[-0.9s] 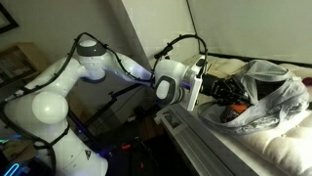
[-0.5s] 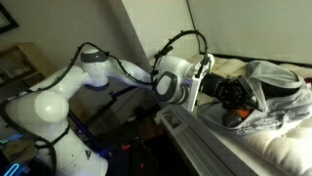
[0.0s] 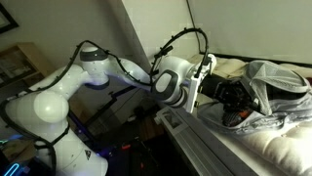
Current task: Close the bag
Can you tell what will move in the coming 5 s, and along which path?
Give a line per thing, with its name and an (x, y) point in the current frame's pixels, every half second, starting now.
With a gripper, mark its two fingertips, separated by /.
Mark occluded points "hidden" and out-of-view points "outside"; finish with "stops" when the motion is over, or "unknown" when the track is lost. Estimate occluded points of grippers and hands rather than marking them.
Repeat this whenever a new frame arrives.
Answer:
grey mesh bag: (264, 98) (264, 98) (264, 98) (263, 98) (263, 98) (262, 97) (260, 93) (263, 90) (264, 91) (263, 96) (258, 99)
orange plush toy: (241, 110) (241, 110) (241, 110) (241, 110) (239, 108) (238, 106) (238, 105) (238, 105) (238, 105) (237, 106) (235, 116)
gripper: (268, 110)/(267, 111) (268, 110)/(267, 111) (268, 110)/(267, 111) (270, 105)/(266, 111) (271, 92)/(259, 112) (251, 75)/(243, 99) (242, 44)/(237, 71) (271, 34)/(256, 66) (290, 38)/(264, 68) (276, 72)/(247, 91) (250, 111)/(227, 123)

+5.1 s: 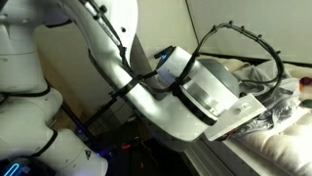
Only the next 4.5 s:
orange plush toy: (234, 120) (235, 120) (235, 118) (235, 118) (234, 118) (226, 113) (223, 107) (227, 102) (228, 100) (219, 101)
gripper: (252, 116)/(228, 130) (260, 105)/(240, 126) (261, 102)/(242, 124) (261, 102)/(242, 124) (260, 102)/(241, 124) (233, 98)/(221, 118) (227, 93)/(217, 112) (234, 75)/(230, 94) (234, 73)/(231, 92) (202, 88)/(198, 103)

